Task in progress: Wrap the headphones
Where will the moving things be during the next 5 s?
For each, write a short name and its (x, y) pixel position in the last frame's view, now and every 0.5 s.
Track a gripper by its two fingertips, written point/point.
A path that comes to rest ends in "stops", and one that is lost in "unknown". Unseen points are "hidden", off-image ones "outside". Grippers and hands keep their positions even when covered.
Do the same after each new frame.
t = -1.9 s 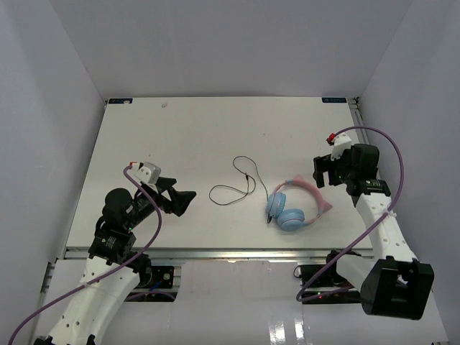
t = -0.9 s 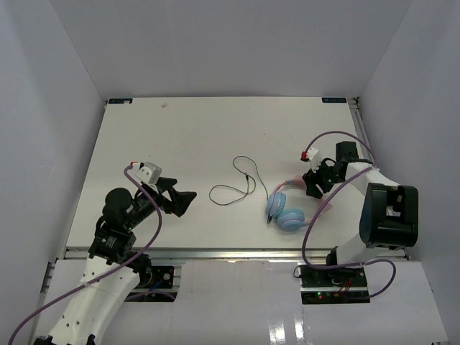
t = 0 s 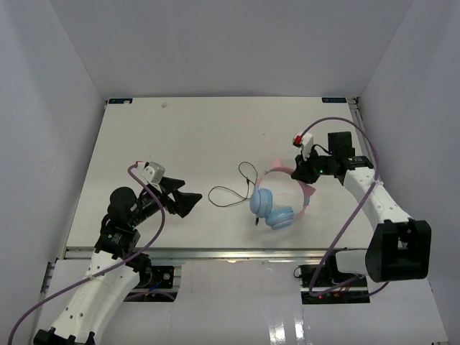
pink and blue cat-ear headphones: (280, 196) (264, 135) (266, 109) (276, 95) (283, 91) (283, 94) (284, 130) (268, 165) (255, 190) (254, 195) (259, 178)
thin black audio cable: (237, 188) (228, 197) (220, 196) (221, 188) (224, 183) (232, 183) (244, 196) (236, 203) (229, 205) (230, 204) (239, 184)
robot's left gripper: (185, 181)/(201, 194) (208, 167)/(220, 187) (241, 167)/(250, 186) (241, 180)/(244, 185) (238, 188)/(238, 188) (257, 195)/(257, 195) (265, 212)/(265, 212) (257, 209)/(257, 209) (235, 176)/(235, 176) (220, 177)/(220, 177) (232, 176)/(236, 180)
robot's right gripper: (292, 175)/(293, 173) (284, 110)/(285, 109) (288, 94)/(290, 93) (303, 80)/(305, 80) (312, 78)/(314, 78) (314, 93)/(316, 94) (312, 130)/(314, 131) (292, 148)/(295, 147) (273, 166)/(275, 164) (264, 177)/(264, 175) (263, 166)/(264, 165)

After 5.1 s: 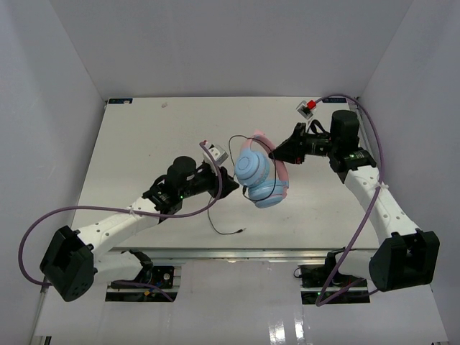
pink and blue cat-ear headphones: (261, 171) (266, 151) (265, 129) (273, 143) (272, 163) (265, 175) (257, 185) (261, 198) (264, 183) (264, 171) (264, 167)
thin black audio cable: (243, 178) (252, 173) (251, 169) (254, 175) (249, 185) (238, 200) (228, 206) (234, 216) (244, 196) (249, 180) (252, 173)
robot's left gripper: (234, 179)/(239, 185) (242, 184)/(246, 188) (252, 192)/(252, 192) (253, 195)/(253, 195) (247, 182)/(247, 182) (236, 185)/(236, 185) (227, 181)/(227, 181) (214, 171)/(223, 179) (204, 177)/(222, 190) (208, 188)/(225, 205) (222, 199)/(233, 213)
robot's right gripper: (268, 154)/(269, 153) (269, 139)/(269, 139) (284, 125)/(286, 125) (302, 142)/(305, 143) (296, 149)/(299, 148) (282, 156)/(283, 154) (273, 164)/(274, 161) (270, 177)/(270, 175) (275, 166)/(275, 165) (275, 157)/(276, 156) (276, 152)/(276, 151)

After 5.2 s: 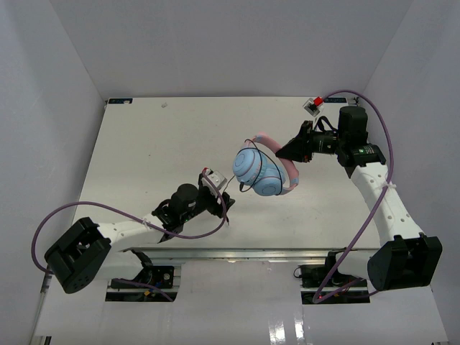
pink and blue cat-ear headphones: (264, 167) (262, 152) (260, 140) (266, 159) (262, 181) (258, 185) (257, 188) (255, 190) (255, 192) stops
thin black audio cable: (253, 172) (248, 162) (244, 155) (249, 170) (243, 186) stops
robot's left gripper: (221, 187)/(235, 200) (239, 198)/(239, 198) (257, 201)/(257, 201) (261, 204)/(261, 204) (252, 196)/(252, 196) (252, 187)/(254, 188) (248, 166)/(255, 170) (248, 160)/(260, 164) (251, 156)/(264, 158) (230, 149)/(247, 152) (193, 173)/(212, 183)
robot's right gripper: (276, 152)/(276, 152) (277, 146)/(278, 145) (288, 141)/(291, 141) (296, 153)/(298, 153) (286, 170)/(288, 169) (281, 174)/(283, 173) (277, 177)/(279, 176) (275, 179)/(277, 178) (276, 182)/(277, 181) (268, 186)/(286, 177) (278, 173)/(299, 164)

